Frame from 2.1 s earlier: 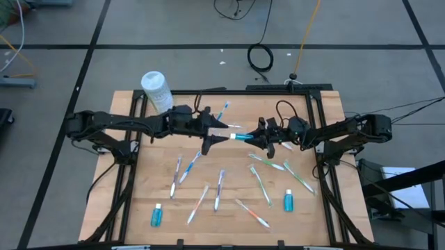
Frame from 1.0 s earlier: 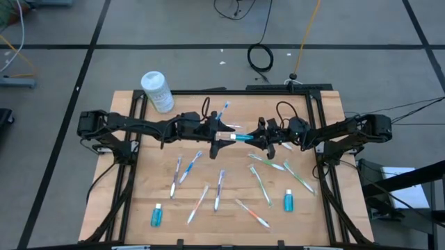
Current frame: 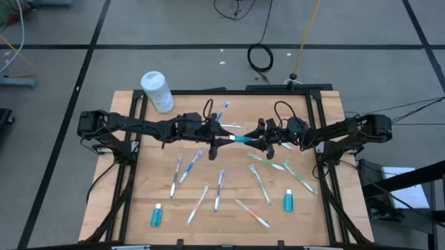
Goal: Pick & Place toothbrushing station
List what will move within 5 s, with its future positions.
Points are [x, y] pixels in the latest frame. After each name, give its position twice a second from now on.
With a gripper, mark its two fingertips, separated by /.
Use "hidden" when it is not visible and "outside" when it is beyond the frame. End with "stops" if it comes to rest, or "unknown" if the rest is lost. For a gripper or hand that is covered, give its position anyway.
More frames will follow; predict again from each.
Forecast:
blue mouthwash bottle: [241, 139] [235, 129] [229, 120] [225, 118] [225, 121] stops
robot's left gripper: [234, 136]/[234, 141] [225, 133]/[226, 138] [223, 120]/[223, 125] [221, 118]/[221, 123] [221, 118]/[221, 123] [223, 115]/[222, 120] [223, 116]/[222, 120] [224, 114]/[222, 123] [218, 108]/[217, 118] [189, 113]/[191, 122] [186, 141]/[190, 148]

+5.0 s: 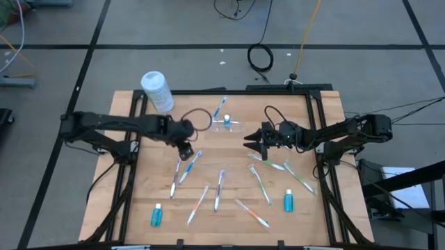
blue toothbrush: [190, 167] [190, 167] [190, 167] [190, 167] [190, 167] [198, 161] [215, 137] [218, 115] [218, 115] [218, 114] [228, 110]
robot's left gripper: [186, 141]/[190, 148] [195, 148]/[200, 154] [196, 152]/[201, 158] [197, 152]/[200, 156] [198, 153]/[200, 155] [210, 151]/[211, 152] [225, 124]/[226, 126] [225, 96]/[226, 98] [224, 96]/[225, 97] [225, 100]/[227, 101] [223, 89]/[225, 90]

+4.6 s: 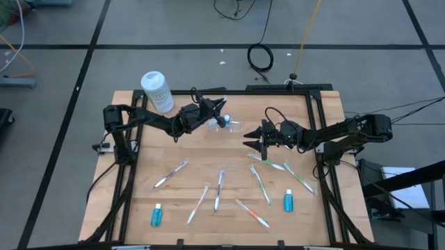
blue toothbrush: [218, 114] [230, 109] [238, 108] [238, 112] [239, 116] [241, 116] stops
robot's left gripper: [225, 100]/[226, 101] [228, 89]/[229, 90] [249, 96]/[250, 98] [246, 103]/[247, 104] [242, 102]/[246, 107] [226, 102]/[231, 110] [190, 117]/[194, 125] [174, 141]/[178, 149] [176, 161]/[181, 168] [179, 164]/[183, 170] [178, 164]/[180, 168]
robot's right gripper: [243, 142]/[244, 136] [243, 142]/[244, 136] [243, 141]/[244, 135] [244, 142]/[244, 136] [243, 142]/[244, 136] [244, 133]/[245, 127] [247, 121]/[249, 116] [250, 112]/[252, 108] stops

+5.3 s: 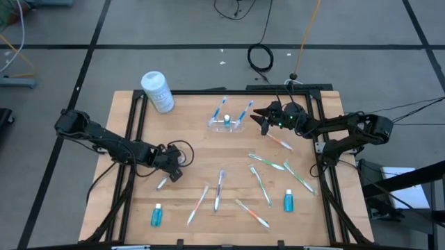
purple toothbrush: [170, 173] [182, 159] [192, 134] [204, 114] [209, 110] stops
robot's left gripper: [178, 163]/[180, 165] [186, 157]/[186, 158] [198, 121]/[199, 121] [205, 102]/[205, 103] [218, 97]/[218, 97] [218, 105]/[219, 106] [211, 104]/[213, 106] [205, 104]/[210, 108] [197, 140]/[200, 146] [169, 187]/[174, 191] [154, 210]/[161, 212]

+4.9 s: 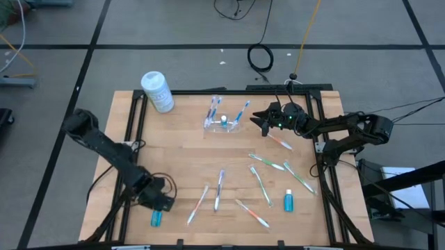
blue mouthwash bottle: [156, 215] [156, 215] [156, 215] [157, 214] [159, 213] [174, 196] [199, 153] [219, 122] [224, 118] [222, 120] [219, 122]
robot's left gripper: [153, 208]/[161, 211] [154, 207]/[161, 209] [154, 206]/[160, 208] [159, 202]/[164, 204] [158, 200]/[163, 203] [172, 193]/[175, 194] [201, 145]/[204, 148] [222, 111]/[226, 115] stops

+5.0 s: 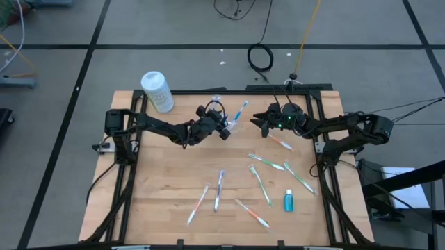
orange toothbrush: [277, 140] [277, 140] [277, 140] [277, 140] [277, 140] [277, 140] [277, 140] [276, 139] [275, 139] [254, 129] [238, 122]
robot's left gripper: [222, 111]/[227, 116] [223, 111]/[228, 117] [220, 115]/[224, 121] [187, 114]/[191, 121] [182, 125]/[185, 131] [184, 127]/[188, 133] [184, 126]/[188, 132] [185, 125]/[188, 131] stops
robot's right gripper: [250, 119]/[253, 115] [250, 119]/[253, 116] [250, 120]/[253, 116] [249, 125]/[252, 121] [251, 135]/[253, 130] [259, 136]/[262, 130] [261, 135]/[265, 129] [260, 134]/[264, 129] [259, 130]/[260, 128] [245, 116]/[245, 116] [230, 109]/[231, 108]

